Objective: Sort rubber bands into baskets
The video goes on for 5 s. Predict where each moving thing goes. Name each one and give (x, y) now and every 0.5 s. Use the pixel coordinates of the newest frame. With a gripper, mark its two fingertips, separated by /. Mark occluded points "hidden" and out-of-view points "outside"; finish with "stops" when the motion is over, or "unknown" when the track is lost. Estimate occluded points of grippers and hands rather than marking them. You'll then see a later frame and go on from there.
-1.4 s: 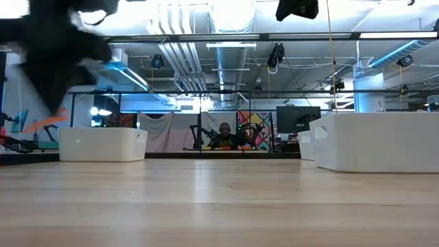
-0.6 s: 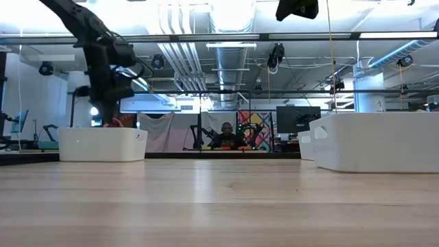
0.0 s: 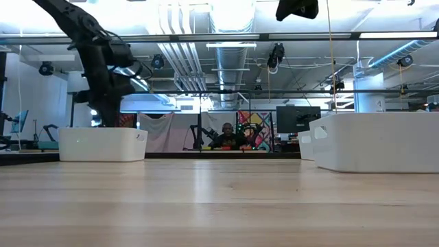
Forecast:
robot's left gripper: (111, 125)/(114, 125) (117, 109)/(126, 102) (41, 78)/(22, 54) outside outside outside outside outside outside outside (15, 73)/(15, 73)

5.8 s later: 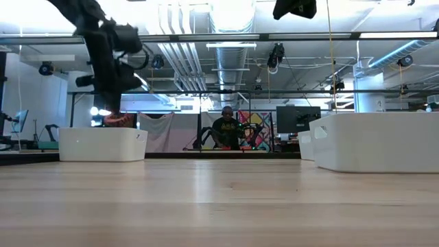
orange rubber band: hidden hidden hidden hidden hidden hidden hidden (92, 104) (115, 118) hidden hidden
robot's left gripper: (117, 111)/(117, 111) (107, 131)/(108, 131) (116, 102)/(125, 96) (74, 57)/(63, 36) outside outside outside (107, 100)/(107, 100) (117, 109)/(117, 109) (109, 133)/(113, 134) (150, 68)/(155, 59)
robot's right gripper: (276, 17)/(276, 17) (276, 17)/(276, 17) (276, 17)/(276, 17) (276, 17)/(276, 17) (276, 17)/(276, 17) (276, 17)/(276, 17) (275, 16)/(275, 17) (264, 11)/(264, 11) outside outside outside

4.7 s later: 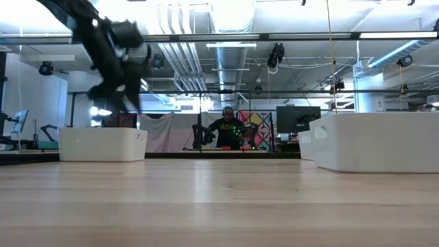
robot's left gripper: (129, 118)/(138, 115) (146, 49)/(149, 39) (144, 23)/(141, 14) (127, 19)/(118, 12) (116, 24)/(107, 17) (99, 31)/(89, 23) (112, 31)/(106, 23) (115, 48)/(109, 43) (116, 58)/(110, 53) stops
robot's right gripper: outside (286, 7)/(286, 7) (293, 23)/(293, 23) (317, 16)/(317, 17) (333, 21)/(333, 22) (349, 31)/(348, 31) (348, 34)/(348, 34) (348, 50)/(347, 50) (351, 48)/(350, 48) (353, 69)/(353, 70) (353, 71)/(353, 71)

